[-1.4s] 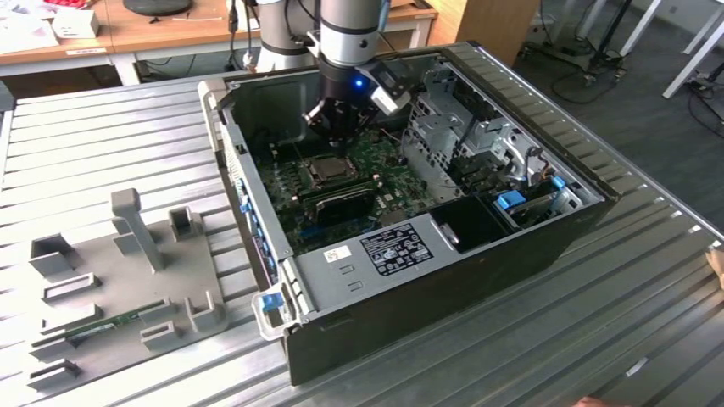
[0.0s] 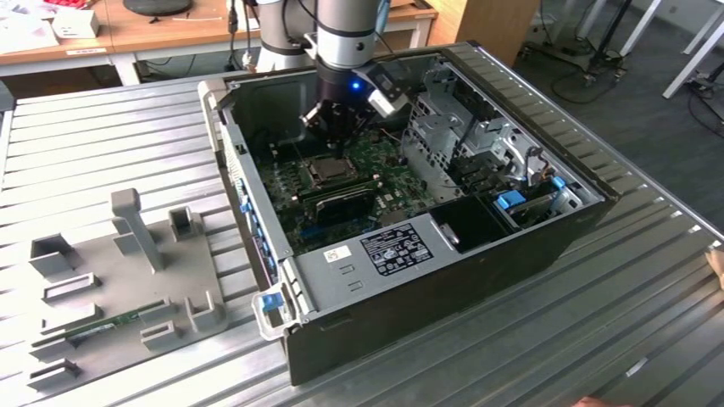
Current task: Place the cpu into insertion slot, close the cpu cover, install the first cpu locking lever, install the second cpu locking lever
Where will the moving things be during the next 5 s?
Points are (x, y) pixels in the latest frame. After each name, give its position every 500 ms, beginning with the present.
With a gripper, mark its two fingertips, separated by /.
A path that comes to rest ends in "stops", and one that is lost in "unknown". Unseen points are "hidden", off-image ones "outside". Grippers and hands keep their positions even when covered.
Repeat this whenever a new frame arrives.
gripper: (338, 154)/(338, 154) (336, 155)/(336, 155) (331, 156)/(331, 156) (329, 157)/(329, 157) (329, 157)/(329, 157) (329, 158)/(329, 158) (326, 159)/(326, 159) (325, 161)/(324, 161) (322, 163)/(322, 163) stops

